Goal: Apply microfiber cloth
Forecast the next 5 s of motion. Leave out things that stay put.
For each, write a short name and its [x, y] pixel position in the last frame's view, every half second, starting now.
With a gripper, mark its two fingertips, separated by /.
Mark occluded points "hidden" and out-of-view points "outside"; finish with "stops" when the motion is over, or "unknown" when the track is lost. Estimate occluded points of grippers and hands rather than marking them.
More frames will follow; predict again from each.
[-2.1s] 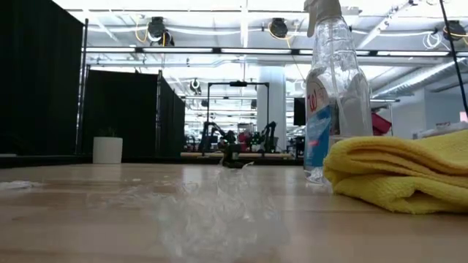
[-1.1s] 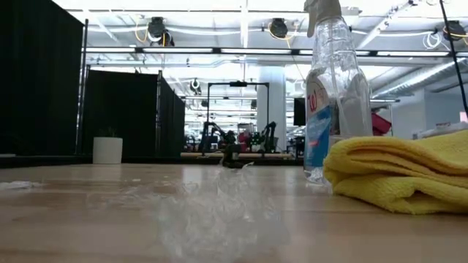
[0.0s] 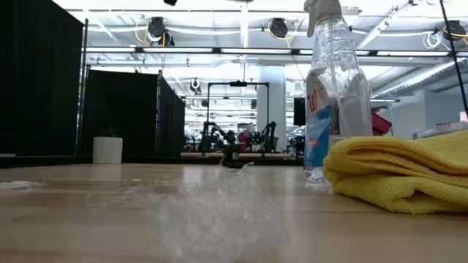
clear spray bottle: [338, 104] [320, 103] [302, 103] [295, 102] [295, 102] [283, 96] [287, 98] stops
pink smartphone: hidden hidden [246, 58] [227, 58] [236, 76] [223, 67] [202, 60] [185, 52] [186, 37] [191, 28] [188, 11]
left gripper: outside outside [260, 86]/[252, 89] [241, 89]/[233, 92] [247, 109]/[240, 110] [235, 99]/[227, 102] [216, 95]/[209, 98] [200, 88]/[194, 92] [202, 74]/[195, 79] [208, 66]/[201, 71] [208, 48]/[201, 54]
right gripper: outside outside [314, 103]/[319, 104] [347, 107]/[352, 109] [316, 131]/[321, 133] [303, 118]/[309, 121] [323, 95]/[328, 99] [338, 77]/[341, 82] [335, 81]/[338, 85] [336, 87]/[340, 92] [335, 92]/[338, 97]

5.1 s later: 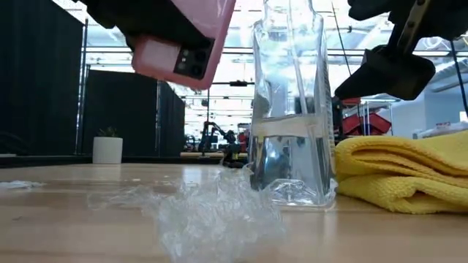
clear spray bottle: [291, 99] [291, 99] [291, 99] [291, 99] [291, 99] [291, 99] [288, 99] [285, 100] [284, 101] [285, 100] [281, 100]
pink smartphone: [188, 7] [186, 2] [168, 4] [176, 5] [192, 3] [202, 4] [222, 8] [242, 11] [254, 15] [243, 14] [244, 14]
left gripper: [208, 44]/[201, 50] [199, 19]/[192, 26] [189, 0]/[182, 7] [197, 0]/[190, 7] [213, 0]/[205, 1] [224, 0]/[216, 3] [243, 3]/[235, 8] [262, 5]/[254, 13] [275, 7]/[266, 17] [264, 5]/[256, 15] [265, 4]/[256, 14]
right gripper: [335, 92]/[339, 97] [360, 0]/[363, 0] [357, 0]/[361, 0] [322, 0]/[325, 0] [307, 0]/[310, 0] [291, 0]/[295, 0] [286, 0]/[290, 0] [282, 0]/[286, 0] [281, 0]/[285, 0] [290, 0]/[295, 0] [294, 0]/[298, 0]

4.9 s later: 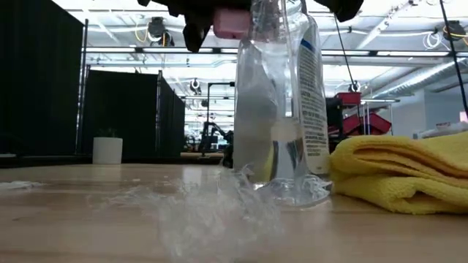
clear spray bottle: [281, 100] [283, 100] [288, 100] [292, 99] [297, 99] [300, 99] [296, 98] [290, 98] [287, 98] [283, 98] [280, 99]
pink smartphone: [246, 12] [237, 18] [232, 18] [227, 16] [223, 10] [222, 6] [226, 4] [231, 2] [236, 3] stops
left gripper: [266, 3]/[257, 13] [260, 10]/[252, 20] [253, 14]/[245, 23] [247, 10]/[239, 19] [244, 3]/[235, 11] [243, 0]/[235, 5] [248, 0]/[239, 2] [253, 0]/[244, 0] [257, 0]/[249, 0] stops
right gripper: [287, 0]/[291, 0] [322, 0]/[325, 0] [314, 13]/[317, 17] [313, 22]/[316, 28] [330, 10]/[334, 12] [329, 0]/[333, 0] [307, 0]/[311, 0] [284, 0]/[288, 0] stops

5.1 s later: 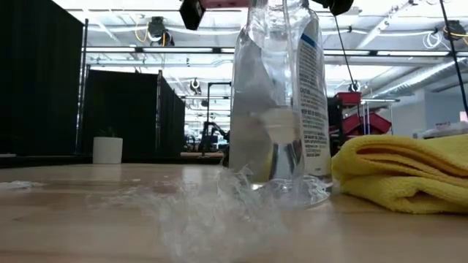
yellow microfiber cloth: [407, 172] [407, 172] [409, 172] [414, 172] [422, 173] [423, 173] [423, 173] [423, 173] [423, 173] [418, 174] [415, 175]
clear spray bottle: [280, 99] [278, 98] [278, 97] [283, 95] [293, 97] [295, 97] stops
pink smartphone: [234, 1] [238, 4] [260, 13] hidden hidden hidden [240, 18] [230, 16] [227, 13] [229, 6] [228, 3]
left gripper: [256, 0]/[247, 0] [258, 0]/[249, 0] [281, 4]/[273, 13] [286, 4]/[278, 15] [284, 6]/[275, 17] [274, 7]/[266, 18] [263, 7]/[255, 18] [252, 3]/[244, 14] [249, 0]/[241, 10] [252, 0]/[244, 3] [251, 0]/[243, 0]
right gripper: [282, 0]/[286, 0] [279, 0]/[283, 0] [277, 0]/[281, 0] [278, 0]/[282, 0] [284, 0]/[288, 0] [295, 0]/[299, 0] [306, 0]/[311, 0] [321, 0]/[325, 0] [318, 0]/[322, 0] [302, 0]/[306, 0] outside

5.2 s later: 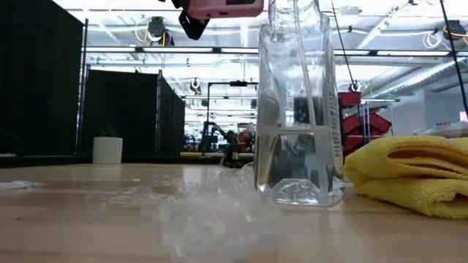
yellow microfiber cloth: [415, 175] [415, 175] [415, 175] [415, 175] [415, 175] [415, 175] [415, 175] [415, 175] [415, 175] [421, 173] [431, 171]
clear spray bottle: [298, 99] [298, 99] [298, 99] [298, 99] [298, 99] [298, 99] [297, 100] [296, 100] [298, 100] [315, 96] [329, 93]
pink smartphone: [227, 3] [205, 1] hidden hidden [212, 3] [241, 3] [275, 15] [286, 17] [289, 17] [282, 21] [273, 26]
left gripper: [249, 0]/[241, 0] [229, 0]/[221, 0] outside outside [233, 0]/[225, 0] [261, 0]/[253, 0] [294, 8]/[286, 16] [306, 8]/[297, 18] [309, 8]/[300, 18] [302, 11]/[294, 21] [293, 15]/[285, 24]

